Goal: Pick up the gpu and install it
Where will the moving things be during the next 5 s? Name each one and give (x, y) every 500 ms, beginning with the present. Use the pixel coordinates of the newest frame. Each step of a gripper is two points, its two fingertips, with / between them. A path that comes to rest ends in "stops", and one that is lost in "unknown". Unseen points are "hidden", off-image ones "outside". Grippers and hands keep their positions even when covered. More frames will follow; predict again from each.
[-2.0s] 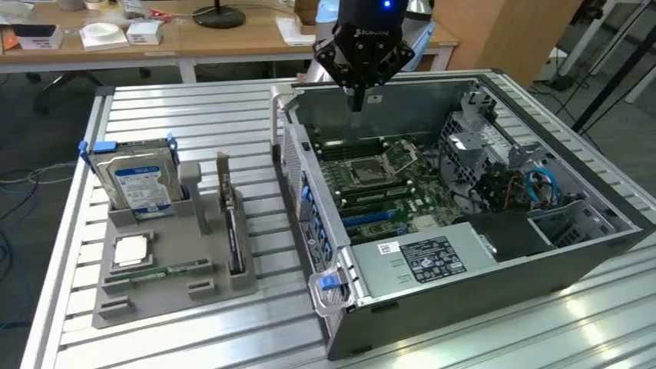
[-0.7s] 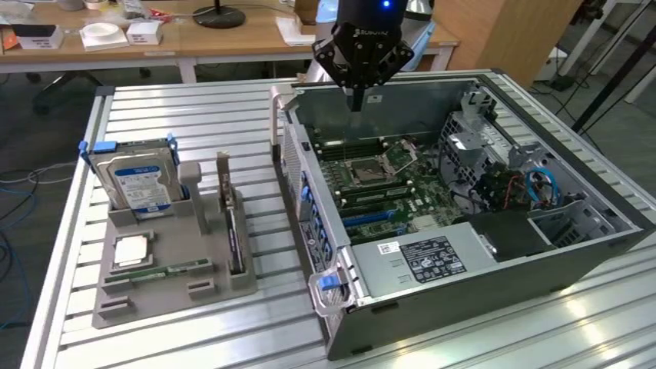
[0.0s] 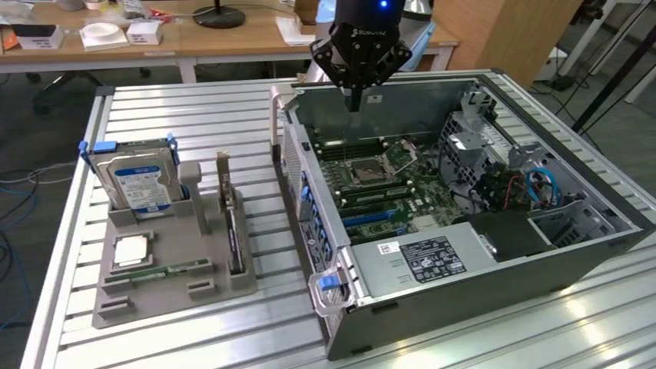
gripper: (351, 110)/(351, 110) (350, 110)/(349, 110) (346, 110)/(346, 110) (344, 111)/(343, 111) (342, 111)/(342, 111) (340, 111)/(339, 111) (337, 111)/(337, 111) (337, 111)/(337, 111) stops

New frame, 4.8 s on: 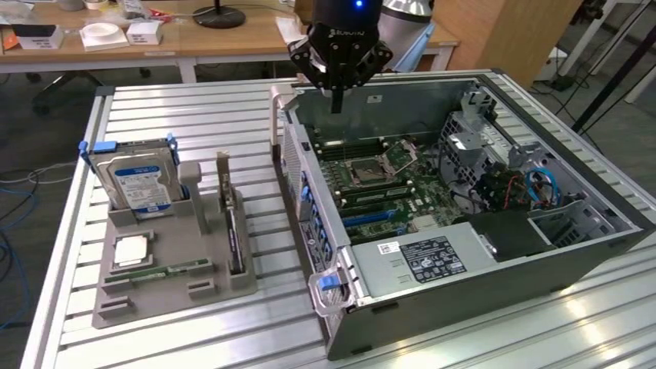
gripper: (334, 111)/(333, 111) (330, 112)/(329, 112) (327, 112)/(326, 112) (324, 112)/(323, 112) (321, 113)/(321, 113) (318, 113)/(318, 113) (315, 114)/(315, 114) (312, 114)/(311, 114) (307, 115)/(307, 115) (303, 115)/(303, 115) (299, 115)/(299, 115)

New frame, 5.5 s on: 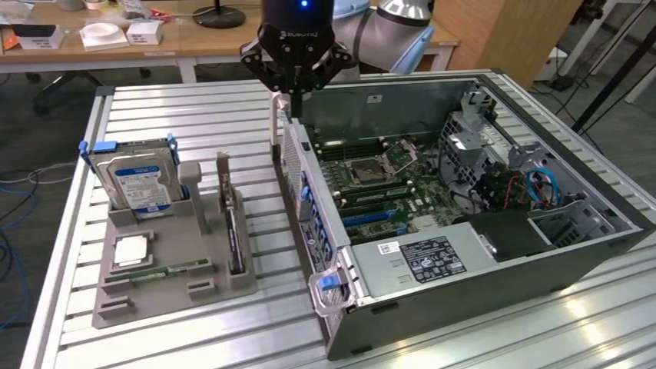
gripper: (295, 116)/(295, 116) (291, 116)/(291, 116) (288, 117)/(288, 117) (285, 117)/(284, 117) (282, 117)/(282, 117) (280, 118)/(279, 118) (277, 118)/(276, 118) (274, 118)/(274, 118) (271, 118)/(271, 118) (267, 119)/(267, 119) (263, 119)/(262, 119)

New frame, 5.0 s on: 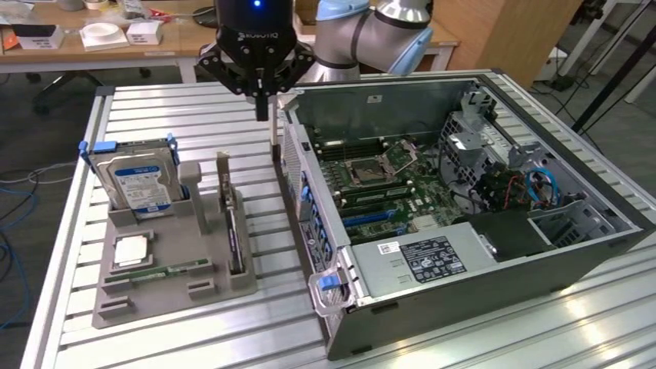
gripper: (263, 119)/(262, 119) (259, 120)/(258, 120) (255, 120)/(254, 120) (250, 120)/(250, 120) (246, 121)/(246, 121) (242, 121)/(241, 121) (237, 122)/(237, 122) (235, 123)/(234, 123) (231, 123)/(231, 123) (228, 124)/(227, 124) (225, 124)/(224, 124)

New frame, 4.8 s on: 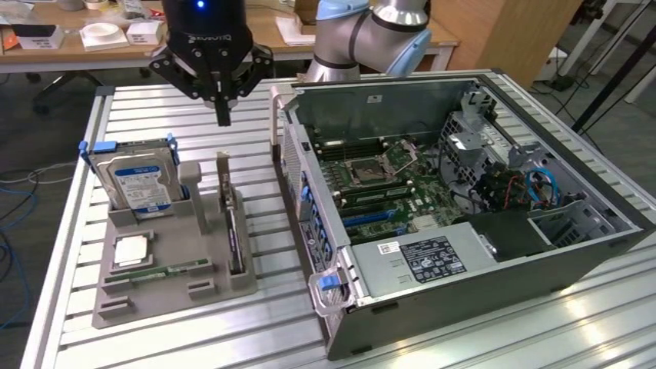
gripper: (226, 124)/(225, 124) (224, 124)/(224, 124) (224, 124)/(223, 124) (222, 125)/(221, 125) (221, 125)/(220, 125) (220, 125)/(220, 125) (220, 125)/(220, 125) (223, 125)/(218, 125) (230, 124)/(210, 125) (237, 123)/(202, 125) (240, 122)/(199, 124)

